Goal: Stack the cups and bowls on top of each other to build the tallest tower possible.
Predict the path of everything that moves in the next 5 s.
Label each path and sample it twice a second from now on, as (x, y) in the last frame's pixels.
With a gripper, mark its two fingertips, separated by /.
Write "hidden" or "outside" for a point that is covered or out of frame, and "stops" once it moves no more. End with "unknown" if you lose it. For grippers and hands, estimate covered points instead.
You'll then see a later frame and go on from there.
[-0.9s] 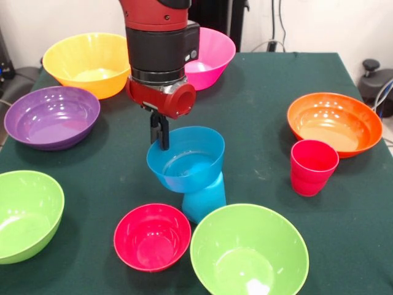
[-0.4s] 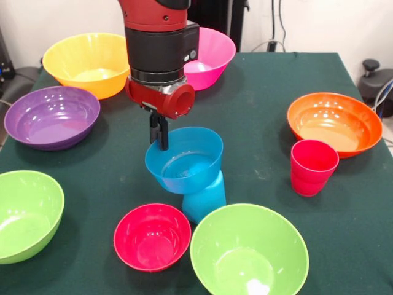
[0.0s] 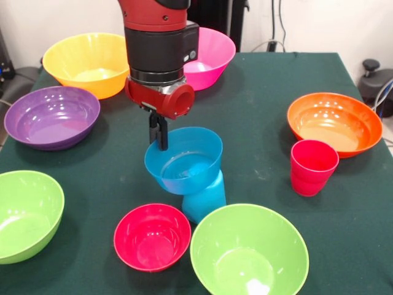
blue bowl: (184, 160) (182, 161) (181, 161) (178, 161) (176, 158) (176, 155) (177, 151) (176, 150) (174, 150) (171, 153) (167, 159)
gripper: (158, 148)/(158, 148) (158, 147)/(158, 147) (157, 146)/(157, 146) (155, 144)/(155, 144) (157, 141)/(157, 141) (157, 139)/(157, 139) (159, 133)/(159, 133) (158, 133)/(158, 133) (154, 134)/(154, 134) (152, 137)/(152, 137) (146, 144)/(146, 144)

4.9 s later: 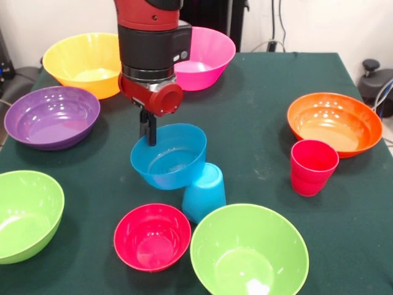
blue bowl: (169, 156) (162, 167) (163, 174) (162, 175) (166, 175) (180, 173) (183, 172) (175, 168) (172, 167) (177, 168) (176, 165)
blue cup: (204, 194) (204, 194) (204, 194) (204, 193) (209, 192) (220, 189) (223, 189) stops
gripper: (148, 142)/(148, 142) (142, 150)/(142, 150) (145, 153)/(145, 153) (140, 155)/(140, 155) (147, 153)/(147, 153) (160, 152)/(160, 152) (163, 151)/(163, 151) (144, 148)/(144, 148) (147, 148)/(147, 148) (155, 149)/(155, 149) (152, 142)/(152, 142)

